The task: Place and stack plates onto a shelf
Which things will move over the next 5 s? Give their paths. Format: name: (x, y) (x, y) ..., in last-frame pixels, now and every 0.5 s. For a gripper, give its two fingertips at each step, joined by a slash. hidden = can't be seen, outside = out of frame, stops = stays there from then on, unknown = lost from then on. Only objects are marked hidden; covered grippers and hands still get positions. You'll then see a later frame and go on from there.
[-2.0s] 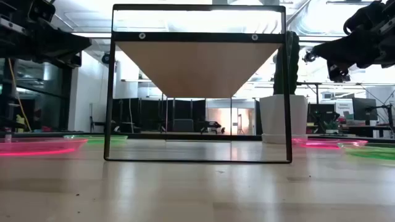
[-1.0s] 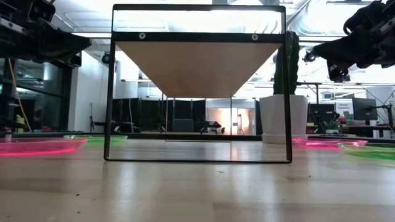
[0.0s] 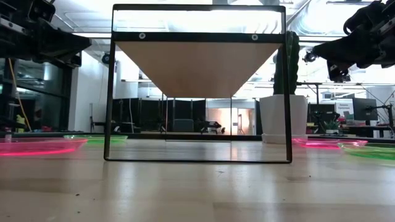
robot's left gripper: (90, 43)/(90, 43) (90, 43)/(90, 43) (90, 43)/(90, 43) (91, 43)/(91, 43) (91, 32)/(91, 32) (115, 38)/(115, 37) (116, 97)/(120, 97) (112, 120)/(117, 122) (107, 132)/(112, 135) (106, 137)/(111, 140) (105, 135)/(105, 136)

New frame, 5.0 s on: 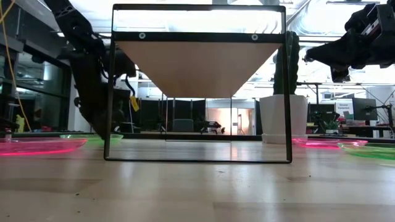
green translucent plate: (91, 139) (102, 112) hidden hidden hidden hidden hidden hidden hidden hidden hidden
robot's left gripper: (105, 135)/(105, 136) (112, 100)/(112, 100) (152, 40)/(152, 40) (180, 61)/(180, 61) (185, 68)/(185, 68) (189, 68)/(189, 68) (193, 67)/(193, 68) (193, 76)/(191, 78) (188, 53)/(187, 54) (211, 52)/(211, 52) (211, 65)/(211, 65)

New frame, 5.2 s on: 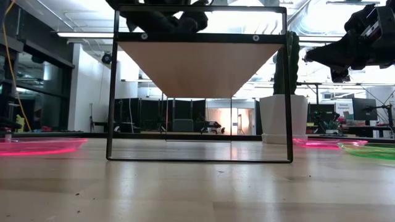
pink translucent plate: (329, 144) (329, 144) (329, 144) (329, 144) (329, 144) (329, 144) (329, 144) (329, 144) (330, 144) (330, 141) (321, 137)
wooden shelf with black frame: (200, 84) (200, 84) (200, 84) (199, 84) (199, 84) (199, 84) (199, 84) (195, 84) (191, 84) stops
robot's left gripper: (215, 71)/(215, 71) (210, 77)/(210, 77) (204, 79)/(204, 79) (195, 24)/(195, 24) (169, 16)/(169, 16) (166, 19)/(166, 19) (165, 23)/(165, 23) stops
robot's right gripper: (307, 56)/(307, 56) (307, 56)/(307, 56) (307, 56)/(307, 56) (307, 51)/(307, 51) (306, 78)/(306, 83) (299, 111)/(305, 111) (302, 130)/(311, 128) (298, 141)/(307, 139) (300, 146)/(309, 143) (306, 145)/(306, 145) (294, 117)/(294, 117)

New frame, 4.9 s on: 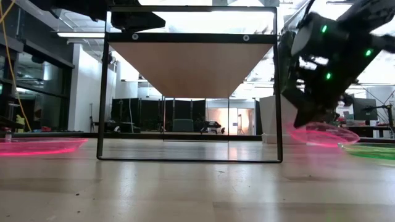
pink translucent plate: (323, 134) (316, 144) (316, 144) (315, 144) (312, 144) (309, 144) (304, 144) (298, 138) (295, 122) (288, 100) (277, 81)
robot's right gripper: (296, 126)/(296, 126) (292, 80)/(292, 80) (318, 117)/(318, 117) (332, 125)/(344, 126) (330, 140)/(341, 143) (332, 140)/(333, 141) (329, 142)/(329, 142) (317, 127)/(317, 127) (310, 107)/(310, 107) (306, 82)/(306, 82) (308, 49)/(308, 49)

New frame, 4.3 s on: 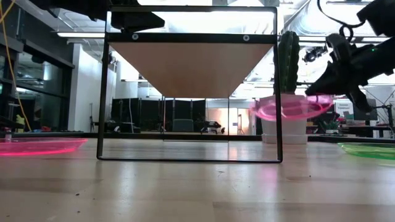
pink translucent plate: (292, 108) (281, 88) (271, 69) (260, 49) hidden hidden hidden hidden hidden hidden hidden
robot's right gripper: (307, 93)/(307, 93) (311, 64)/(311, 64) (294, 45)/(294, 45) (266, 41)/(266, 41) (241, 39)/(241, 39) (223, 42)/(223, 42) (220, 23)/(221, 32) (277, 34)/(270, 38) (285, 47)/(285, 47) (265, 58)/(265, 58) (257, 53)/(257, 53)

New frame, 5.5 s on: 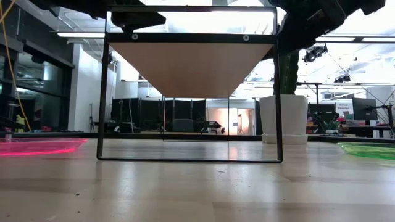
pink translucent plate: (37, 147) (37, 147) (37, 147) (37, 147) (37, 147) (37, 147) (37, 147) (37, 147) (37, 146) (49, 137) (77, 109)
robot's left gripper: (165, 20)/(165, 20) (165, 20)/(165, 20) (159, 21)/(159, 21) (159, 29)/(159, 29) (149, 52)/(149, 52) (95, 96)/(91, 92) (91, 127)/(78, 128) (90, 141)/(76, 143) (82, 145)/(72, 145) (76, 127)/(76, 127) (101, 69)/(101, 69)
robot's right gripper: (256, 58)/(256, 58) (245, 57)/(245, 57) (278, 45)/(278, 45) (279, 30)/(279, 30) (277, 37)/(277, 37) (277, 38)/(277, 38) (276, 39)/(276, 39) (274, 45)/(274, 45) stops

